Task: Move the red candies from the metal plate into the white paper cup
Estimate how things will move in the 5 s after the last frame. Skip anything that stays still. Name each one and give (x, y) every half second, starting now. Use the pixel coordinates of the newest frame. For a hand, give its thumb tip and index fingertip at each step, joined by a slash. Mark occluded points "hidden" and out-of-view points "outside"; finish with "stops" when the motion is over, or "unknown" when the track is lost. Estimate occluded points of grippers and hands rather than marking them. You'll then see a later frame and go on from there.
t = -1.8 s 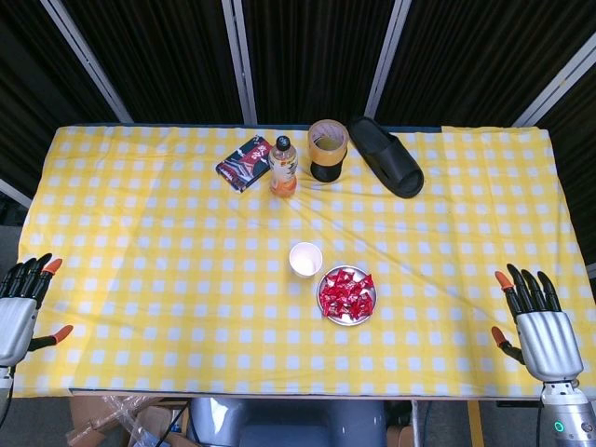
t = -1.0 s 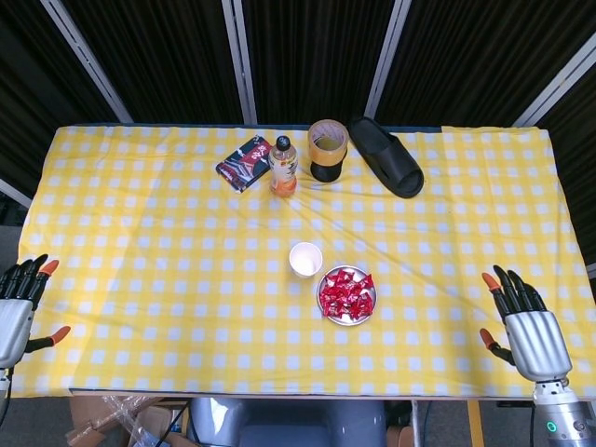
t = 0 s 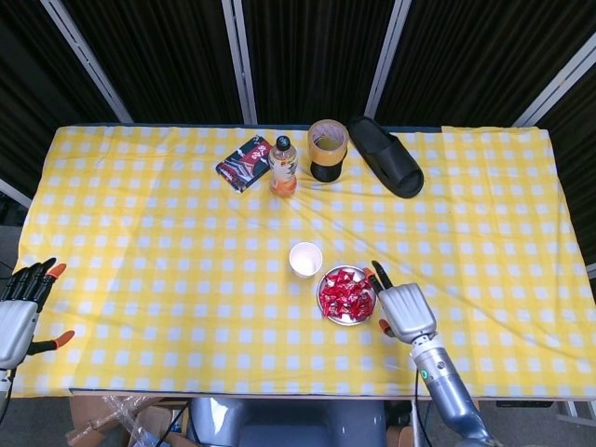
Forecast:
red wrapped candy: (332, 308) (332, 308) (332, 308) (331, 311) (320, 325) stops
red wrapped candy: (344, 277) (344, 277) (344, 277) (342, 290) (339, 297) (338, 292) (327, 278) (304, 253) (302, 253) (301, 256) (293, 257)
right robot hand: (381, 321)/(365, 269) (360, 316)/(346, 267) (355, 316)/(342, 273) (350, 314)/(342, 283) (345, 310)/(342, 290) (344, 304)/(337, 282) (331, 286)/(324, 265) (308, 262)/(303, 239) stops

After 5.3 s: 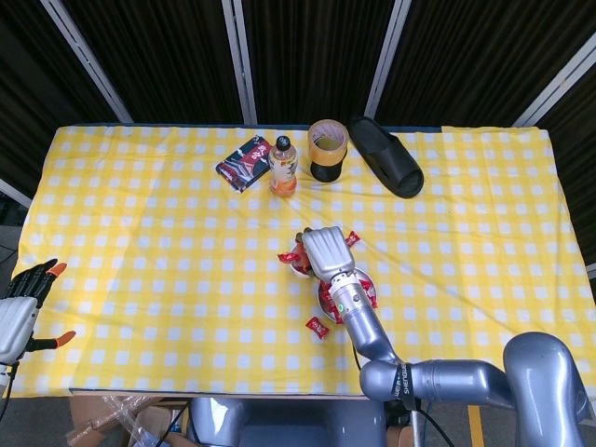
red wrapped candy: (289, 258) (290, 259) (301, 264) stops
right robot hand: (303, 260)/(299, 238) (304, 258)/(301, 237) (310, 258)/(306, 237) (325, 255)/(316, 227) (349, 245)/(338, 210) (354, 239)/(341, 205) (345, 244)/(334, 218) (348, 245)/(338, 222) (352, 246)/(343, 226) (352, 243)/(344, 226) (343, 242)/(335, 222)

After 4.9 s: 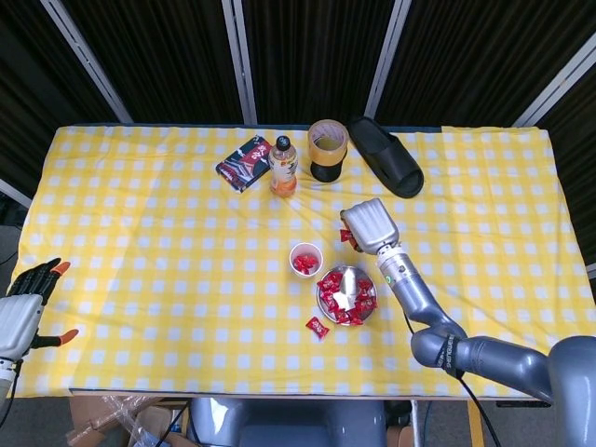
red wrapped candy: (347, 236) (318, 250) (302, 258) stops
right robot hand: (350, 237)/(343, 219) (322, 254)/(312, 231) (306, 259)/(295, 237) (307, 259)/(297, 235) (309, 262)/(294, 233) (317, 296)/(298, 273) (312, 329)/(295, 307) (317, 331)/(303, 305) (317, 332)/(305, 311) (317, 332)/(308, 318) (314, 332)/(304, 318)

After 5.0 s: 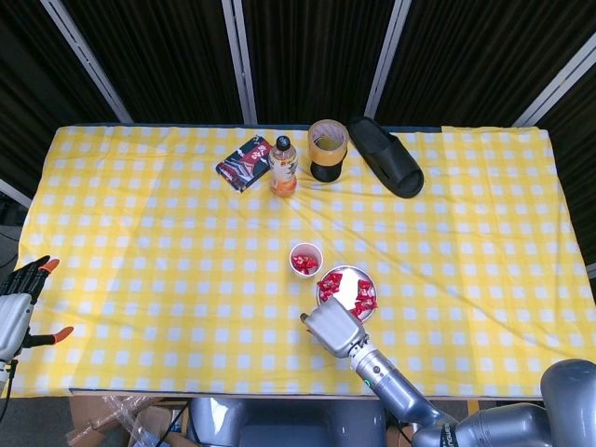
red wrapped candy: hidden (315, 284) (312, 262) (306, 258) stops
right robot hand: (314, 332)/(304, 318) (315, 287)/(304, 268) (313, 266)/(302, 244) (310, 263)/(299, 240) (307, 264)/(292, 238) (325, 282)/(308, 250) (354, 313)/(336, 275) (358, 319)/(340, 277) (357, 314)/(341, 273) (360, 312)/(346, 275) (360, 314)/(349, 280)

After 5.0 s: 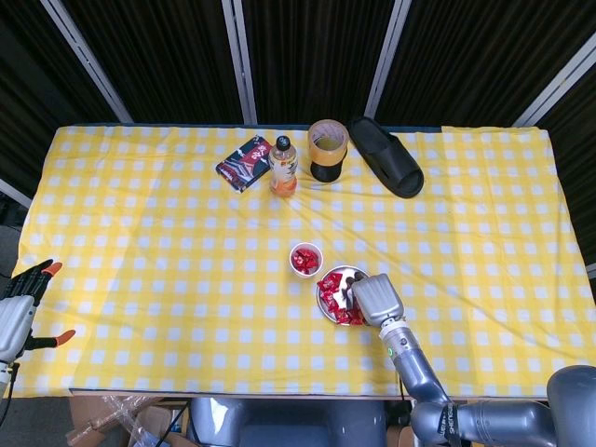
right robot hand: (360, 314)/(349, 280) (362, 312)/(352, 280) (360, 313)/(349, 282) (358, 316)/(345, 283) (361, 316)/(350, 286) (361, 316)/(353, 294) (357, 313)/(349, 293) (348, 303)/(339, 281) (326, 279)/(316, 257) (305, 266)/(296, 245) (298, 264)/(287, 243)

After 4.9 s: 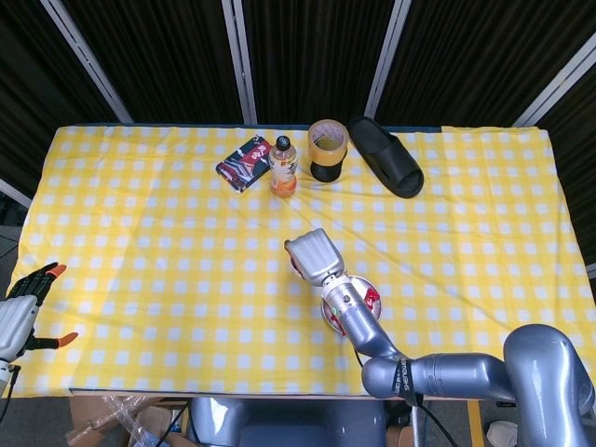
red wrapped candy: (372, 297) (372, 297) (372, 297) hidden hidden hidden hidden (369, 303) (368, 303) (364, 299) (347, 278)
right robot hand: (297, 264)/(287, 244) (301, 264)/(288, 239) (305, 266)/(286, 231) (349, 302)/(332, 265) (361, 313)/(347, 278) (369, 316)/(356, 281) (368, 312)/(358, 278) (368, 308)/(360, 278) (367, 308)/(361, 283) (364, 305)/(358, 281) (347, 283)/(340, 259)

